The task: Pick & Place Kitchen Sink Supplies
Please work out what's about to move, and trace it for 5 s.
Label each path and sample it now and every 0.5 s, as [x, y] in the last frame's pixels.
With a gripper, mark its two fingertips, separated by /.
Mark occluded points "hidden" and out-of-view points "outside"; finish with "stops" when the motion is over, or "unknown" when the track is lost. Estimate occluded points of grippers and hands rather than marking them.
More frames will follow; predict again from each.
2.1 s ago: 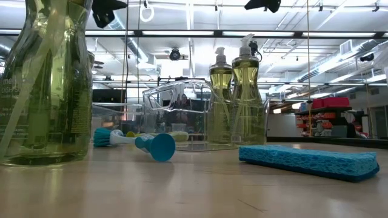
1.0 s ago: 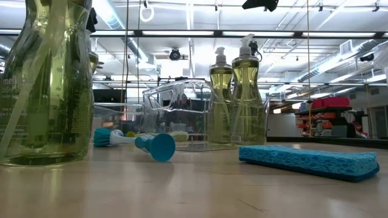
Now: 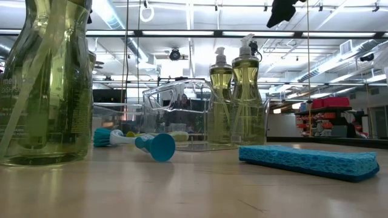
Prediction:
yellow dish soap pump bottle: [83, 92] [83, 92] [83, 92] [83, 92] [83, 92] [83, 92] [83, 92] [89, 74] [110, 45] [141, 34] [165, 43]
robot's left gripper: [91, 23]/[85, 9] [88, 32]/[83, 20] [86, 32]/[80, 17] [91, 42]/[84, 27] [87, 51]/[77, 36] [86, 51]/[79, 41] [84, 49]/[81, 44] [89, 35]/[85, 29] [108, 5]/outside outside outside
robot's right gripper: [274, 16]/[269, 27] [271, 16]/[267, 26] [271, 16]/[267, 26] [270, 15]/[266, 25] [269, 19]/[266, 27] [266, 17]/[263, 25] [264, 15]/[261, 24] [261, 13]/[258, 22] [258, 12]/[255, 20] stops

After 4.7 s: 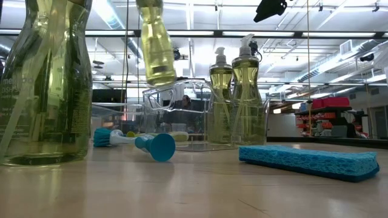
yellow dish soap pump bottle: [155, 31] [172, 50] [189, 69] [195, 79] [201, 89] stops
robot's left gripper: outside [177, 2]/outside [193, 32]/[190, 27] [198, 50]/[196, 45] [197, 52]/[193, 45] [168, 11]/[161, 1] outside [137, 13]/outside [133, 6]/outside outside outside
robot's right gripper: [257, 13]/[256, 21] [257, 13]/[256, 21] [257, 16]/[256, 23] [257, 16]/[256, 22] [257, 16]/[256, 22] [257, 15]/[256, 22] [257, 15]/[256, 22] [262, 12]/[259, 22] [257, 38]/[255, 44] [268, 28]/[264, 37] [269, 23]/[266, 33]

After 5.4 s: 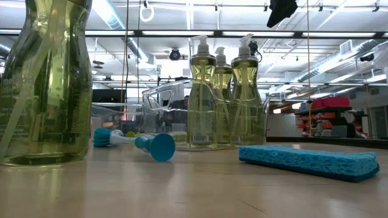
yellow dish soap pump bottle: [49, 65] [49, 65] [50, 65] [51, 65] [60, 47] [105, 21] [156, 12] [191, 18] [193, 43] [196, 66] [196, 80]
robot's left gripper: outside outside outside outside outside outside outside outside outside [203, 15]/[198, 8] [208, 27]/[201, 19]
robot's right gripper: [275, 17]/[270, 28] [281, 7]/[274, 21] [280, 1]/[273, 15] outside/[269, 11] outside/[266, 11] outside/[259, 4] outside/[259, 4] outside/[260, 4] outside/[259, 3] outside/[255, 1] outside/[254, 0]

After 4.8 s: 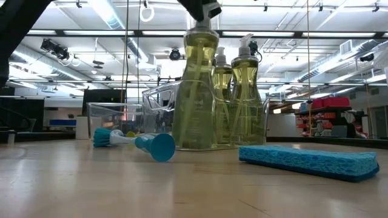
robot's left gripper: [206, 27]/[200, 20] [205, 26]/[197, 17] outside outside outside [113, 13]/[109, 7] [120, 16]/[116, 11] [131, 8]/[128, 2] stops
robot's right gripper: outside/[255, 1] outside outside/[256, 1] outside/[261, 6] outside/[267, 11] [291, 1]/[281, 16] [291, 1]/[281, 16] [292, 18]/[280, 31] [306, 7]/[285, 23] [289, 25]/[265, 37] [279, 47]/[252, 59]

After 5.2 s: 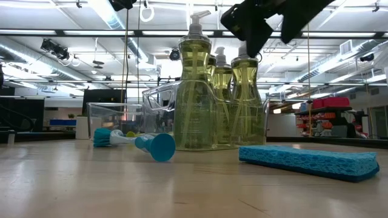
blue sponge: [309, 163] [309, 163] [309, 163] [310, 163] [311, 162] [312, 162] [306, 118] [290, 28] [255, 1] hidden hidden
robot's left gripper: [130, 8]/[127, 2] [130, 8]/[127, 2] [130, 8]/[127, 2] [130, 8]/[127, 2] [130, 8]/[127, 2] [130, 8]/[127, 2] [130, 8]/[127, 2] [137, 3]/outside outside outside outside
robot's right gripper: [283, 50]/[253, 62] [278, 79]/[244, 87] [299, 131]/[264, 131] [277, 139]/[250, 138] [282, 157]/[253, 155] [274, 157]/[267, 157] [266, 142]/[266, 142] [262, 43]/[262, 43] [246, 7]/[246, 7] outside outside

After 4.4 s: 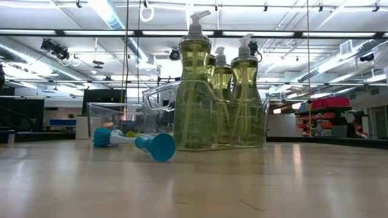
blue sponge: hidden hidden [210, 0] [208, 0] [201, 6] [190, 15] [179, 25] [156, 46] [138, 64] hidden hidden
robot's left gripper: outside outside outside outside outside outside [184, 4]/[185, 4] [152, 46]/[152, 45] [135, 61]/[136, 61] [129, 83]/[130, 83] [124, 87]/[131, 87]
robot's right gripper: outside outside outside outside outside outside outside outside/[216, 1] outside/[216, 4] stops

